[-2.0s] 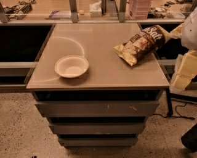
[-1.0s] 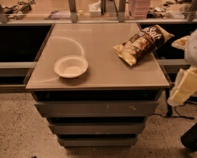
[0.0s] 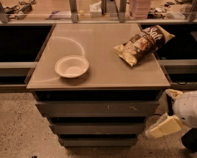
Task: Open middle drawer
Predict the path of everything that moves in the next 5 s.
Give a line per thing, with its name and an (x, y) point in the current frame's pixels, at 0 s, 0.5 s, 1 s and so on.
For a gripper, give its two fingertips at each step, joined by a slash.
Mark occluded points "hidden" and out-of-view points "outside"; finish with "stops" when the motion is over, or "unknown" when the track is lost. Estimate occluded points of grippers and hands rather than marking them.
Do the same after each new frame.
robot gripper: (166, 91)/(147, 134) (170, 99)/(147, 141) (175, 121)/(146, 157) (164, 133)/(145, 152) (157, 136)/(150, 144) (152, 136)/(152, 138) (148, 132)/(147, 134) (145, 131)/(144, 133) (144, 132)/(143, 134) (140, 129)/(139, 131) (136, 125)/(135, 127)

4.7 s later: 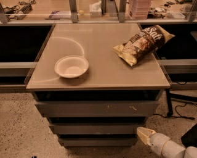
grey drawer: (97, 127) (97, 127) (97, 127) (97, 127) (97, 127) (97, 127) (97, 128) (97, 129) (97, 130) stops
robot gripper: (138, 128)/(137, 130) (135, 123)/(134, 125) (132, 120)/(131, 122) (130, 118)/(129, 120) (127, 118)/(126, 119) (124, 118)/(124, 120) (122, 119)/(121, 121) (122, 120)/(121, 122) (123, 121)/(122, 123) (123, 123)/(123, 124) (123, 124)/(122, 126)

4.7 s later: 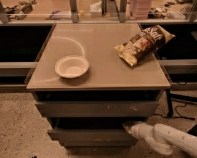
grey drawer: (97, 130) (97, 131) (97, 133) (97, 133) (97, 133) (97, 136) (97, 140) (97, 143) (97, 145) stops
robot gripper: (123, 123)/(123, 125) (123, 124)/(122, 126) (122, 125)/(122, 127) (122, 126)/(121, 128) (120, 127)/(120, 129) (120, 132)/(120, 134) (120, 139)/(119, 141) (119, 146)/(119, 148) (119, 148)/(118, 150) stops

